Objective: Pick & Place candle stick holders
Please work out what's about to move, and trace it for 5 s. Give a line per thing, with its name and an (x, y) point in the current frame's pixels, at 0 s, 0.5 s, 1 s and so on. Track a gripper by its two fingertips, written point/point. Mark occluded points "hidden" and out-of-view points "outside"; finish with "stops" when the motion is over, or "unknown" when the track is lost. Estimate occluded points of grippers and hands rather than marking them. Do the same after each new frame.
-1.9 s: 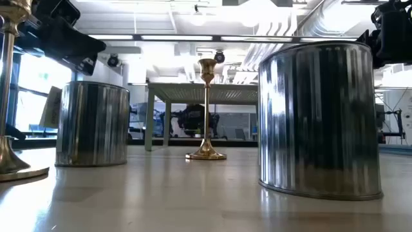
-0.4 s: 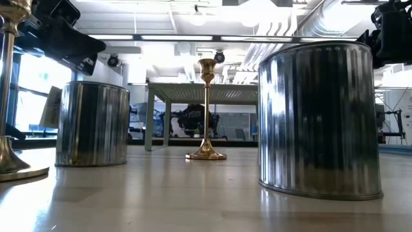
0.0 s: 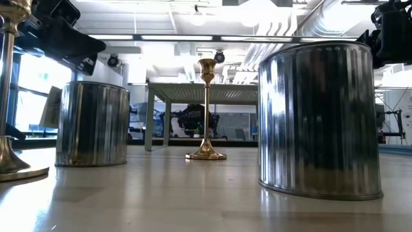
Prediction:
robot's left gripper: (105, 47)/(105, 47) (105, 47)/(105, 47) (106, 46)/(106, 46) (108, 46)/(108, 46) (114, 37)/(113, 36) (119, 37)/(109, 22) (120, 34)/(110, 18) (121, 35)/(113, 20) (121, 36)/(114, 22) stops
robot's right gripper: (321, 58)/(321, 58) (321, 58)/(321, 58) (322, 57)/(322, 57) (324, 47)/(323, 48) (328, 37)/(324, 42) (332, 19)/(323, 31) (328, 26)/(319, 37) (325, 45)/(314, 55) (325, 63)/(314, 70) (325, 68)/(314, 75) (324, 71)/(313, 77)

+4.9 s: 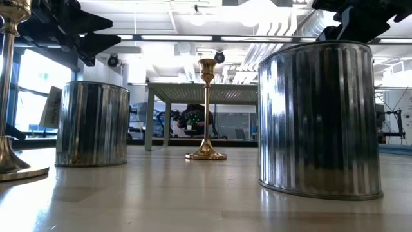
brass candlestick holder: hidden hidden hidden hidden hidden hidden hidden hidden hidden (281, 43) (270, 43)
robot's left gripper: (121, 39)/(114, 25) (121, 39)/(114, 25) (121, 39)/(114, 25) (121, 39)/(114, 25) (121, 39)/(114, 25) (121, 39)/(114, 25) (121, 43)/(114, 29) (121, 44)/(114, 30) (121, 44)/(114, 30) (120, 48)/(113, 34) (120, 56)/(114, 44)
robot's right gripper: (323, 71)/(313, 77) (324, 72)/(315, 78) (323, 75)/(317, 77) (318, 75)/(317, 76) (315, 71)/(308, 74) (302, 83)/(296, 87) (297, 94)/(291, 95) (295, 93)/(291, 94) (291, 87)/(288, 88) (278, 36)/(275, 39) outside

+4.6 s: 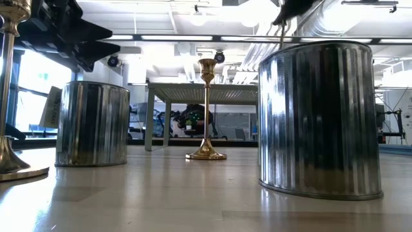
brass candlestick holder: (281, 43) (267, 43) (252, 43) (241, 44) (245, 54) (249, 63) (252, 71) (250, 70) stops
robot's left gripper: (121, 49)/(113, 36) (120, 57)/(113, 46) (120, 57)/(113, 47) (120, 57)/(113, 47) (120, 57)/(113, 47) (120, 57)/(113, 47) (120, 57)/(113, 47) (120, 57)/(113, 47) (120, 57)/(113, 47) (119, 60)/(112, 49) (119, 61)/(112, 51)
robot's right gripper: (274, 23)/(272, 27) outside outside (238, 32)/(241, 34) (246, 47)/(249, 49) (249, 51)/(253, 53) (245, 60)/(249, 61) (243, 62)/(248, 64) (243, 62)/(250, 63) (254, 53)/(261, 55) (274, 22)/(279, 31)

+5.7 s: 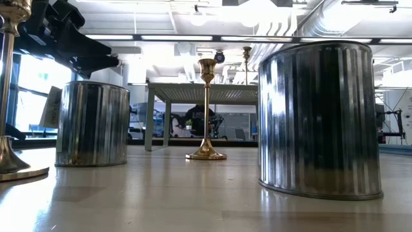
robot's left gripper: (118, 63)/(112, 52) (119, 61)/(112, 52) (121, 62)/(118, 53) (120, 62)/(116, 53) (121, 65)/(116, 52) (121, 62)/(109, 45) (104, 81)/(73, 62) (92, 97)/(52, 78) (91, 107)/(46, 86) (97, 116)/(51, 96) (100, 117)/(53, 103)

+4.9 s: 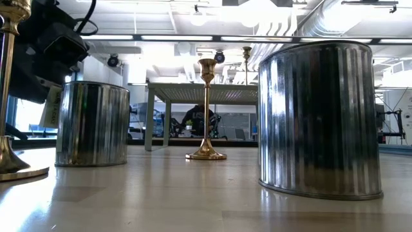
ribbed metal can with tag: (93, 124) (93, 124) (93, 124) (94, 124) (97, 124) (99, 124) (102, 124) stops
robot's left gripper: (97, 117)/(47, 101) (99, 117)/(52, 103) (105, 117)/(63, 106) (105, 117)/(64, 103) (109, 111)/(70, 94) (109, 109)/(71, 92) (111, 110)/(74, 93) (106, 108)/(61, 90) (109, 106)/(67, 89) (109, 104)/(68, 84) (110, 102)/(67, 84)

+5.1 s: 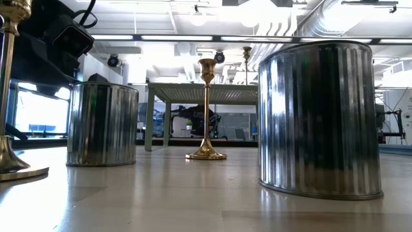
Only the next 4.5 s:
ribbed metal can with tag: (103, 124) (103, 124) (103, 124) (105, 123) (114, 122) (119, 121) (124, 122) (129, 122) (134, 122) (135, 122)
robot's left gripper: (110, 102)/(67, 84) (110, 105)/(64, 86) (114, 113)/(65, 97) (123, 116)/(70, 99) (136, 127)/(73, 110) (137, 124)/(72, 108) (140, 124)/(79, 108) (152, 116)/(97, 101) stops
robot's right gripper: outside outside outside outside outside outside outside/(251, 6) (207, 2)/(208, 19) (178, 32)/(184, 53) (177, 71)/(184, 89)

